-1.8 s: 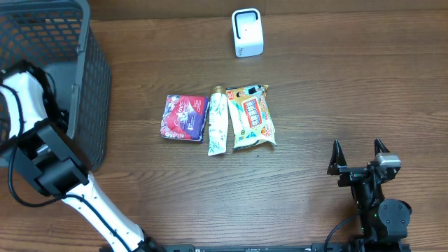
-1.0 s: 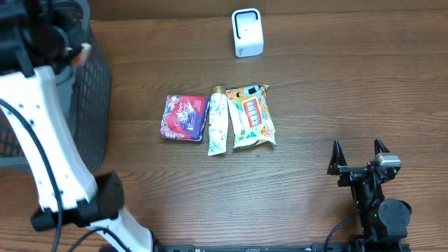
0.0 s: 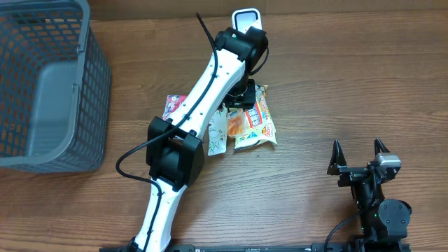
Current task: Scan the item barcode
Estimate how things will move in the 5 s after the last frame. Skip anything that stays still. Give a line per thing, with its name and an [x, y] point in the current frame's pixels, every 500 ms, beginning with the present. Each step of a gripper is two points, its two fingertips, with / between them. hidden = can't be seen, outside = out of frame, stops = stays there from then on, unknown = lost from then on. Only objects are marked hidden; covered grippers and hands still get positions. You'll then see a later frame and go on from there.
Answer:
robot's left gripper: [223, 109]/[242, 109] [195, 78]/[234, 74] [126, 102]/[174, 94] [69, 163]/[109, 130] [72, 160]/[110, 127] [73, 157]/[112, 126] stops
robot's right gripper: [336, 141]/[374, 140] [336, 141]/[374, 140] [336, 141]/[374, 140] [336, 141]/[374, 140] [314, 154]/[342, 137] [331, 161]/[363, 128] [304, 96]/[319, 75] [256, 104]/[284, 102] [217, 125]/[250, 119] [222, 120]/[255, 117] [278, 89]/[310, 97]

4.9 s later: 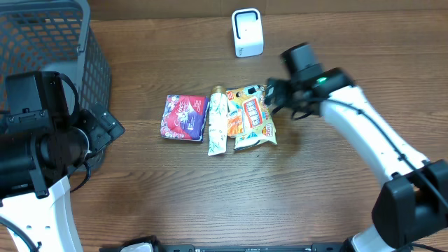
pale yellow wipes pack: [251, 117] [251, 117] [251, 116] [272, 114] [291, 115] [284, 127] [284, 127] [285, 126] [286, 124] [285, 120] [278, 108]
robot's right gripper: [271, 95]/[303, 102] [266, 97]/[295, 102] [258, 116]/[274, 118] [285, 119]/[285, 119] [300, 95]/[300, 95] [277, 104]/[309, 102] [260, 125]/[289, 115] [265, 136]/[292, 125] [270, 134]/[290, 126] [284, 131]/[284, 131] [264, 102]/[264, 102]

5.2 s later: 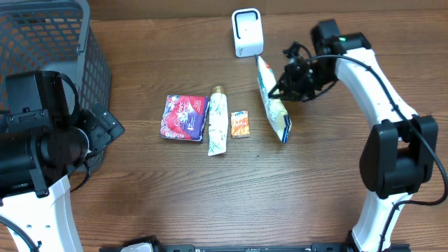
pale yellow wipes pack: [274, 100] [295, 104] [310, 108] [310, 112] [311, 116] [313, 125] [313, 125] [313, 127] [313, 134] [314, 138] [315, 139]
robot's right gripper: [271, 98]/[271, 98] [297, 109]/[309, 114] [315, 91]/[345, 99] [321, 105]/[321, 105] [312, 133]/[312, 133] [313, 87]/[314, 88] [308, 113]/[310, 113] [319, 110]/[323, 111] [308, 149]/[309, 149] [298, 118]/[326, 126] [283, 114]/[317, 114]

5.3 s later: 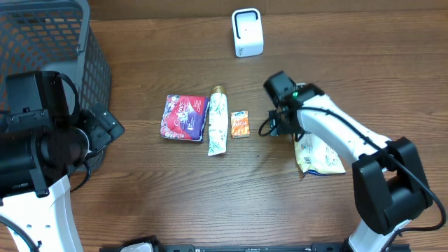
pale yellow wipes pack: [315, 139] [315, 136] [304, 127] [276, 114] [275, 125] [312, 132] [341, 137] [331, 133] [294, 114] [260, 107] [268, 128]
robot's right gripper: [285, 128]/[318, 126] [305, 132]/[314, 133] [287, 107]/[288, 107] [263, 105]/[263, 105] [274, 112]/[279, 116] [316, 115]/[335, 126] [318, 115]/[344, 122] [334, 140]/[338, 142] [282, 104]/[282, 104] [252, 120]/[252, 120] [283, 130]/[293, 137]

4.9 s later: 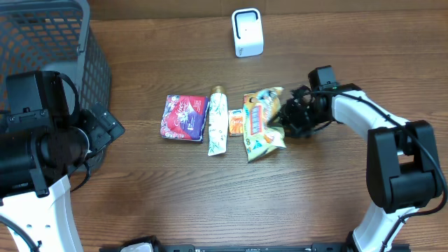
pale yellow wipes pack: [263, 124] [270, 129] [270, 129] [271, 130] [271, 130] [286, 141] [286, 141] [287, 144] [284, 136] [281, 127] [279, 125]
robot's right gripper: [272, 127]/[279, 133] [300, 106]/[314, 110] [276, 126]/[278, 126] [296, 118]/[298, 118] [265, 118]/[268, 119] [286, 136]/[291, 137] [286, 149]/[293, 150] [289, 152]/[291, 152] [288, 119]/[291, 119] [279, 110]/[284, 111] [287, 89]/[298, 90]

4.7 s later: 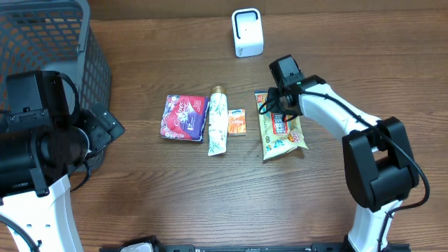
pale yellow wipes pack: [279, 124] [279, 125] [285, 129] [288, 132] [288, 132] [287, 133] [286, 132] [285, 107] [294, 115] [299, 118] [300, 119]
robot's right gripper: [277, 105]/[284, 106] [287, 102]/[295, 103] [283, 141]/[290, 142] [277, 129]/[308, 127] [289, 117]/[321, 118] [286, 126]/[308, 129] [298, 128]/[298, 128] [297, 105]/[308, 109] [309, 130]/[309, 130] [311, 116]/[339, 122] [297, 105]/[327, 112]

